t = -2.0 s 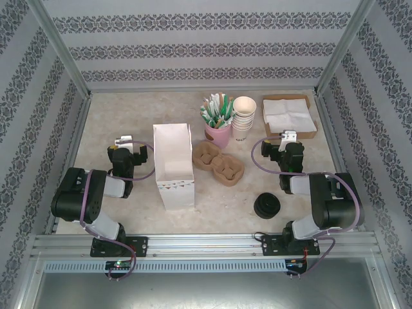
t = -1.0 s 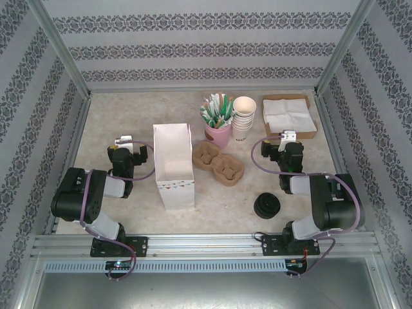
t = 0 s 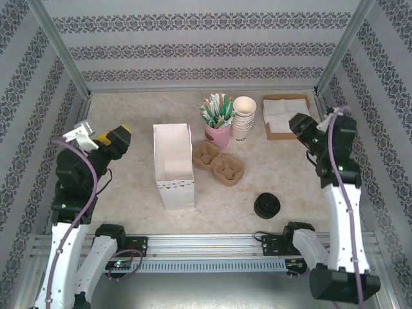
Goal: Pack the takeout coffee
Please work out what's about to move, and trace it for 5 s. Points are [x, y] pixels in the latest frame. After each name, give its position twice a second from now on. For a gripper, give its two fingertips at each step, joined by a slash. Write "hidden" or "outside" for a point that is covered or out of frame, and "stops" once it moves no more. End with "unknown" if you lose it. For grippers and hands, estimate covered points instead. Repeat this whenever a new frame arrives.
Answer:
black paper cup: [244, 109] [244, 109] [243, 108] [243, 108] [243, 107] [243, 106] [244, 103] [253, 91] [257, 144] [253, 175] [248, 187]
robot's left gripper: [113, 132]/[127, 126] [129, 150]/[139, 146] [130, 155]/[141, 152] [132, 157]/[142, 153] [132, 158]/[142, 153] [132, 158]/[142, 153] [132, 158]/[143, 153] [131, 157]/[142, 153] [131, 161]/[141, 158] [139, 182]/[149, 181] [145, 196]/[157, 195]
robot's right gripper: [293, 118]/[301, 126] [254, 109]/[260, 113] [254, 107]/[261, 110] [255, 107]/[258, 109] [254, 105]/[258, 107] [254, 107]/[256, 108] [256, 102]/[256, 103] [266, 89]/[267, 90] [272, 140]/[273, 140] [265, 177]/[266, 177] [260, 182]/[261, 182]

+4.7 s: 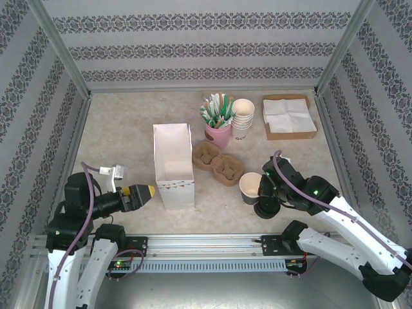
black paper cup: [251, 188] [246, 187] [242, 186] [239, 189] [236, 192] stops
white paper bag: [174, 166] [174, 166] [174, 164] [173, 155] [172, 146] stops
robot's left gripper: [142, 190]/[155, 189] [142, 194]/[155, 192] [153, 194]/[166, 194] [153, 187]/[170, 185] [150, 175]/[170, 172] [151, 173]/[168, 171] [158, 184]/[172, 183] [165, 196]/[176, 196] [183, 201]/[194, 204] [186, 195]/[199, 195] [188, 193]/[201, 193]
robot's right gripper: [264, 183]/[264, 183] [257, 181]/[258, 181] [253, 181]/[253, 181] [252, 183]/[252, 184] [248, 185]/[249, 185] [245, 190]/[246, 190] [246, 191]/[253, 192] [262, 181]/[282, 188] [266, 196]/[285, 205] [261, 196]/[280, 205] [261, 198]/[280, 206]

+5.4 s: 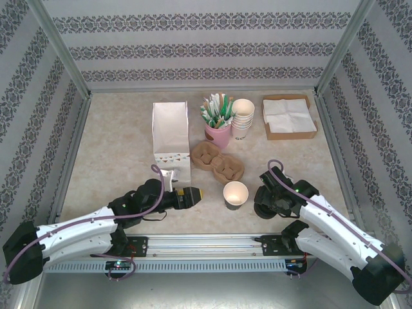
black cup lid: [268, 204] [263, 203] [258, 203] stops
stack of black lids: [267, 206] [262, 205] [257, 205] stops
robot's right gripper: [261, 198]/[279, 206] [262, 198]/[277, 205] [262, 196]/[278, 202] [254, 197]/[272, 200] [251, 204]/[270, 206] [249, 204]/[267, 205] [255, 196]/[270, 200] [258, 194]/[274, 200] [254, 199]/[272, 203] [251, 199]/[269, 203] [251, 198]/[267, 202]

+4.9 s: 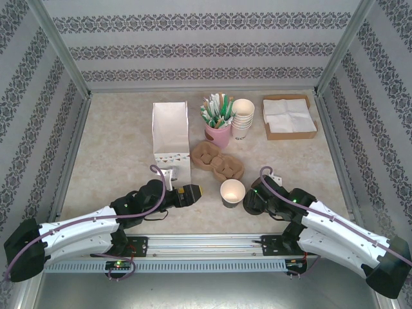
black cup lid: [256, 200] [256, 200] [256, 200] [261, 200] [265, 200] stops
stack of black lids: [256, 202] [256, 202] [256, 202] [261, 201] [265, 201] stops
robot's right gripper: [251, 198]/[268, 203] [251, 198]/[267, 202] [250, 198]/[267, 202] [255, 197]/[272, 202] [259, 198]/[277, 203] [258, 197]/[276, 202] [258, 197]/[277, 202] [257, 196]/[277, 200] stops

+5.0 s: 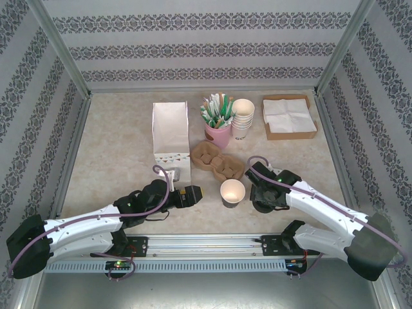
black cup lid: [265, 198] [265, 194] [261, 182] [242, 184] [233, 187] [232, 189] [232, 191] stops
robot's left gripper: [187, 193]/[202, 191] [187, 193]/[202, 191] [192, 194]/[207, 193] [195, 197]/[211, 198] [195, 196]/[211, 196] [195, 197]/[211, 196] [195, 197]/[211, 197] [195, 197]/[211, 197] [195, 197]/[211, 197] [195, 196]/[210, 196] [194, 193]/[208, 193]
robot's right gripper: [258, 195]/[276, 198] [258, 191]/[277, 194] [255, 180]/[274, 181] [232, 183]/[251, 182] [226, 187]/[245, 186] [225, 188]/[244, 187] [225, 190]/[243, 188] [224, 191]/[242, 188] stops

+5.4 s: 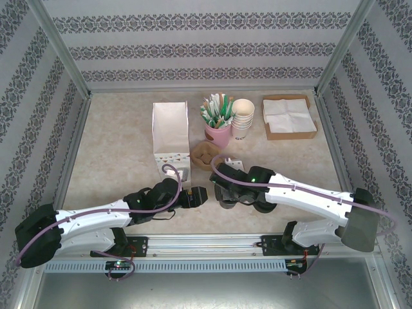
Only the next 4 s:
robot's left gripper: [193, 194]/[207, 193] [193, 194]/[207, 193] [193, 194]/[207, 193] [193, 194]/[207, 193] [193, 194]/[207, 193] [193, 194]/[207, 193] [192, 190]/[205, 190] [185, 188]/[198, 191] [183, 189]/[196, 194]
robot's right gripper: [221, 192]/[238, 190] [221, 193]/[237, 191] [220, 192]/[236, 190] [220, 191]/[237, 190] [219, 192]/[239, 192] [220, 186]/[243, 183] [224, 186]/[235, 166] [236, 198]/[236, 177] [231, 201]/[228, 179]

